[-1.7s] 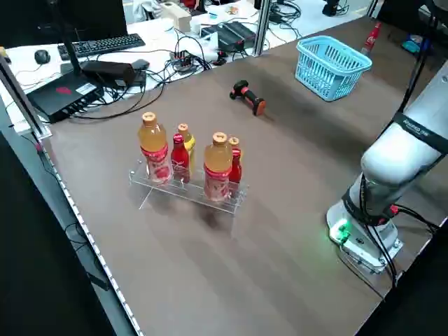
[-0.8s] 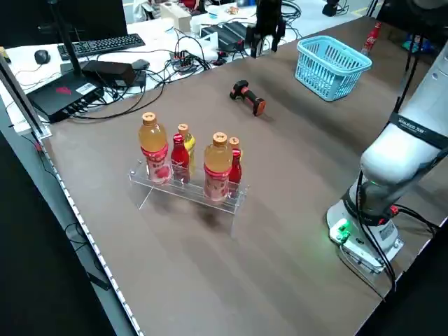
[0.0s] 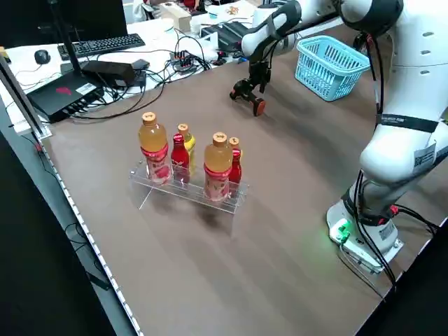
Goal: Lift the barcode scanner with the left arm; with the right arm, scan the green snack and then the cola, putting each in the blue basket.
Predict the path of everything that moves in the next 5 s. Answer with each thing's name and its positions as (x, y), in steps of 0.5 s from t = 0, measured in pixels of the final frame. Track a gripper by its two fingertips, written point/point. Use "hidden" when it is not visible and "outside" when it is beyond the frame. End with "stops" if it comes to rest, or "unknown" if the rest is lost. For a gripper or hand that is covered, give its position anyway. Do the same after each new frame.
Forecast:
black and orange barcode scanner: (248, 98) (248, 98) (248, 98) (248, 97) (248, 87) (248, 76) (269, 52) hidden hidden hidden hidden
green snack packet: hidden hidden hidden hidden hidden hidden (346, 19) (345, 20) (345, 22) (343, 25) (337, 34)
left gripper: (244, 96)/(262, 92) (244, 98)/(258, 94) (243, 100)/(255, 96) (243, 101)/(252, 97) (243, 91)/(253, 88) (243, 81)/(253, 78) (264, 57)/(274, 54) outside outside outside outside
right gripper: (345, 50)/(357, 53) outside outside outside outside outside (347, 15)/(354, 18) (347, 16)/(353, 18) (346, 18)/(353, 20) (344, 21)/(351, 23) (338, 29)/(344, 32)

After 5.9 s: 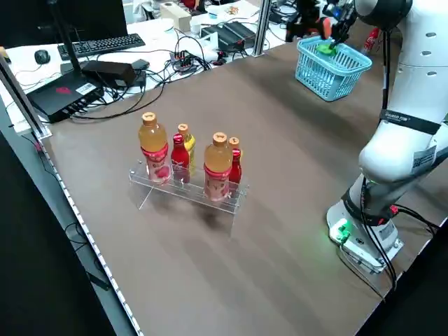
black and orange barcode scanner: (308, 28) (274, 54) (254, 71) (255, 72) (256, 74) (281, 54) hidden hidden hidden hidden hidden
left gripper: (303, 32)/(312, 29) (270, 58)/(279, 56) (250, 75)/(259, 73) (251, 77)/(260, 74) (251, 79)/(261, 76) (276, 58)/(286, 55) outside outside outside outside outside
right gripper: (328, 45)/(333, 48) (322, 44)/(333, 49) (318, 43)/(333, 49) outside outside outside outside outside outside outside outside

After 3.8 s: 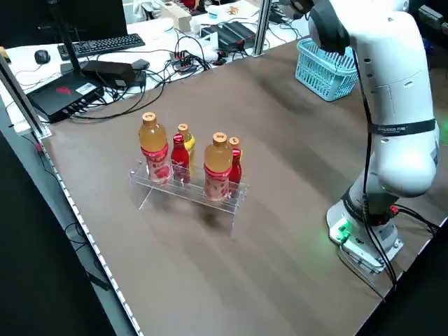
black and orange barcode scanner: hidden hidden hidden hidden hidden hidden hidden hidden hidden (260, 71) (252, 84)
left gripper: outside outside outside outside outside outside outside outside outside (255, 75)/(265, 72) (246, 89)/(257, 85)

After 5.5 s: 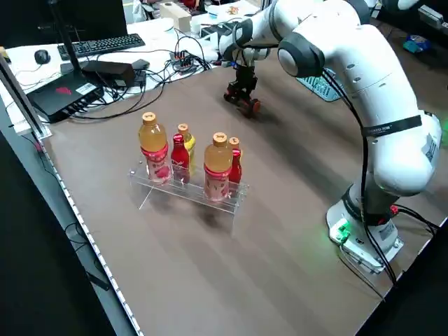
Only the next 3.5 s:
left gripper: (236, 103)/(248, 99) (228, 87)/(244, 83) (236, 64)/(254, 61) (249, 41)/(268, 37) (262, 17)/(282, 13) stops

